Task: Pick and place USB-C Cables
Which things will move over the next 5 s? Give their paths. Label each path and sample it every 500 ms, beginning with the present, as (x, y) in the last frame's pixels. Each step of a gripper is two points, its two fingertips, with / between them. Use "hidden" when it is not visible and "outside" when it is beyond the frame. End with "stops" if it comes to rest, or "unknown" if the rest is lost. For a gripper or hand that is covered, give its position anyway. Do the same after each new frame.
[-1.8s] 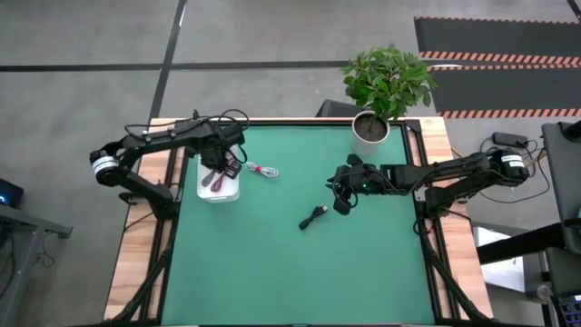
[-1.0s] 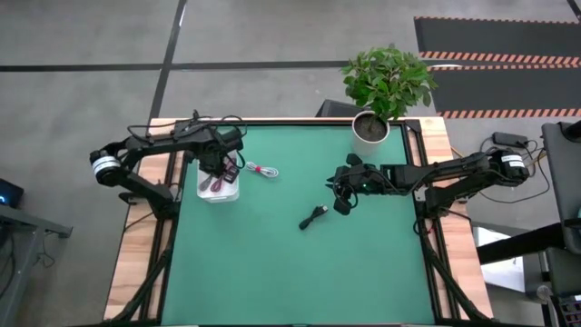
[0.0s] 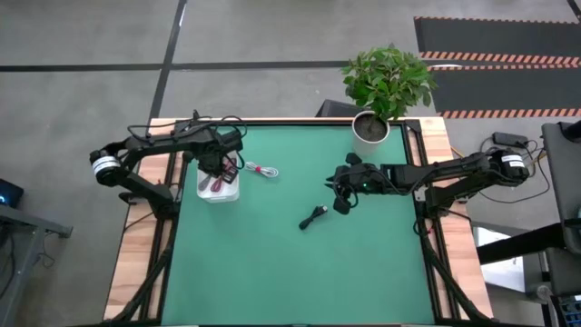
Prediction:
robot's left gripper: (213, 173)/(214, 174) (211, 172)/(212, 173) (213, 172)/(214, 173) (214, 172)/(215, 172) (214, 171)/(216, 172) (214, 170)/(216, 171) (214, 170)/(216, 171) (214, 166)/(221, 171) (231, 154)/(238, 160) (259, 162)/(263, 171) (269, 197)/(268, 207)
robot's right gripper: (322, 183)/(323, 180) (320, 188)/(320, 185) (319, 188)/(319, 184) (319, 188)/(320, 185) (319, 188)/(320, 185) (319, 189)/(320, 186) (320, 189)/(320, 186) (320, 190)/(320, 187) (319, 215)/(319, 212) (324, 239)/(324, 236) (330, 246)/(330, 242)

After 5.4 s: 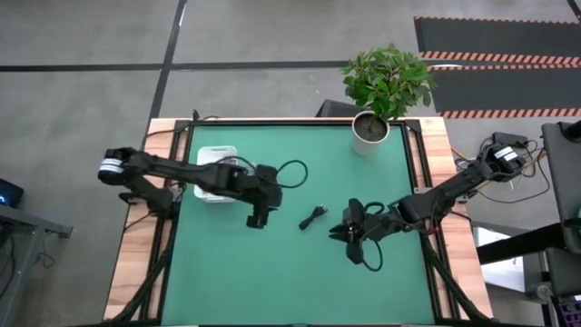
white cable with red tie: hidden hidden hidden hidden hidden hidden hidden (262, 170) (263, 170) (266, 169) (276, 169)
robot's left gripper: (278, 197)/(276, 208) (274, 183)/(272, 192) (272, 171)/(270, 180) (268, 174)/(267, 179) (266, 175)/(264, 182) (268, 165)/(266, 176) (267, 165)/(265, 176) (265, 167)/(263, 177) (266, 169)/(265, 174) (268, 170)/(268, 170) (281, 169)/(281, 169)
robot's right gripper: (328, 238)/(328, 235) (325, 227)/(326, 224) (325, 219)/(326, 215) stops

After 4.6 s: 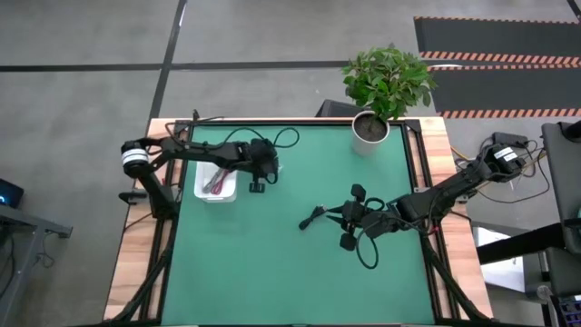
white cable with red tie: (267, 169) (279, 169) (230, 159) (224, 162) (218, 165) (215, 166) (216, 169) stops
robot's left gripper: (269, 169)/(269, 169) (279, 168)/(279, 168) (234, 155)/(234, 155) (220, 159)/(220, 159) (222, 159)/(222, 159) stops
robot's right gripper: (325, 217)/(326, 213) (325, 217)/(326, 213) (326, 217)/(326, 213) (327, 212)/(327, 207) (336, 203)/(337, 199) (339, 203)/(339, 199) (340, 205)/(340, 201) (341, 206)/(342, 202) (346, 201)/(346, 197) (350, 186)/(350, 184) (352, 188)/(352, 187)

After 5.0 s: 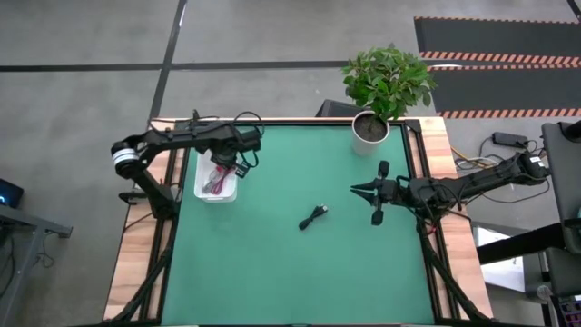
robot's left gripper: (223, 163)/(223, 163) (218, 161)/(218, 161) (215, 162)/(217, 163) (213, 163)/(216, 165) (245, 166)/(248, 169) (299, 199)/(301, 203) (309, 208)/(311, 212) (317, 216)/(319, 221) (314, 219)/(316, 223) (313, 217)/(315, 221) (311, 211)/(317, 223)

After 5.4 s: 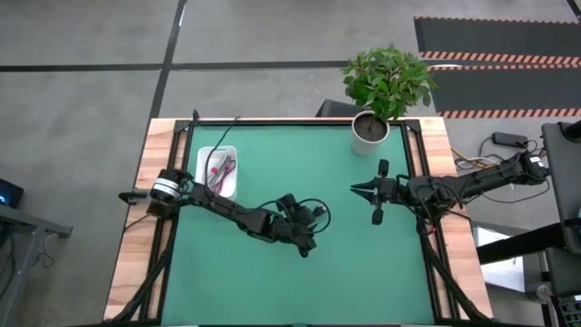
black cable: (313, 217) (313, 217) (313, 217) (312, 216) (312, 216) (313, 214) (315, 208) (299, 192) (242, 163) (224, 168) (218, 171)
robot's left gripper: (311, 211)/(317, 223) (307, 210)/(313, 222) (309, 210)/(315, 221) (307, 211)/(314, 221) (309, 214)/(313, 220) (310, 215)/(311, 217) (313, 210)/(314, 212) (298, 193)/(299, 195) (244, 165)/(246, 167) (207, 171)/(209, 173) (205, 167)/(207, 168)

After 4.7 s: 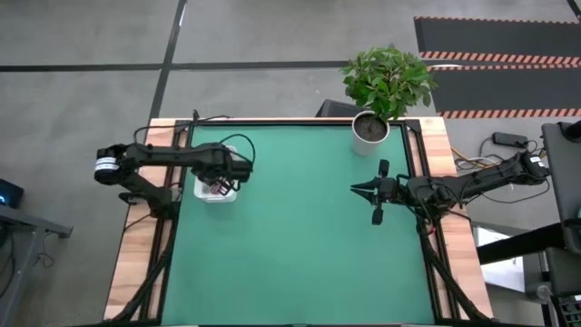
robot's left gripper: (203, 172)/(204, 173) (205, 167)/(208, 170) (207, 166)/(210, 169) (208, 165)/(211, 168) (208, 165)/(211, 168) (207, 164)/(214, 170) (205, 165)/(216, 173) (204, 167)/(214, 176) (199, 176)/(209, 185) (201, 180)/(211, 190) (248, 176)/(251, 186)

